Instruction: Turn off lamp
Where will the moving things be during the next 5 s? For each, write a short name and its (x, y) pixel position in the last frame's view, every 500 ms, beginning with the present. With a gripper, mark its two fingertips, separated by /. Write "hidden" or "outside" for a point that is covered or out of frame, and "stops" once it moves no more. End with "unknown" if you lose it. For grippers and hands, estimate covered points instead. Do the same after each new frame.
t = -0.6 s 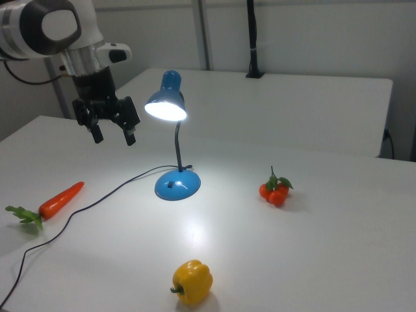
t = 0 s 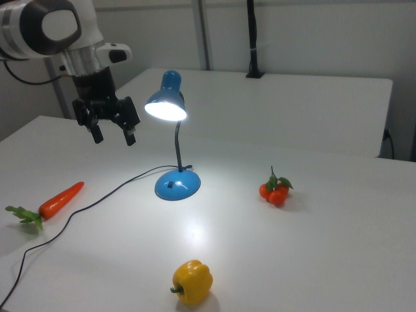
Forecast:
black robot gripper: (99, 142)/(131, 144) (108, 149)/(130, 150) (117, 156)/(129, 156) (126, 163)/(129, 163) (144, 181)/(147, 180) (155, 188)/(159, 187) (164, 188)/(167, 187) (169, 190)/(172, 189) (167, 195)/(170, 193) (154, 192)/(157, 191) (140, 185)/(144, 184)

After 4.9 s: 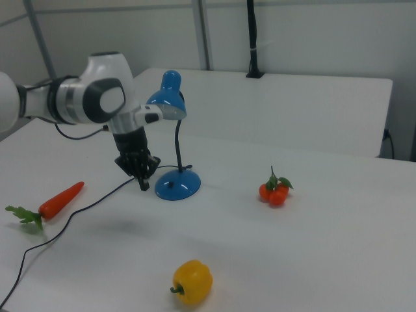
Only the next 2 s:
black robot gripper: (143, 190)/(147, 189) (132, 172)/(136, 171) (121, 154)/(125, 152) (112, 146)/(126, 146) (103, 143)/(131, 145)

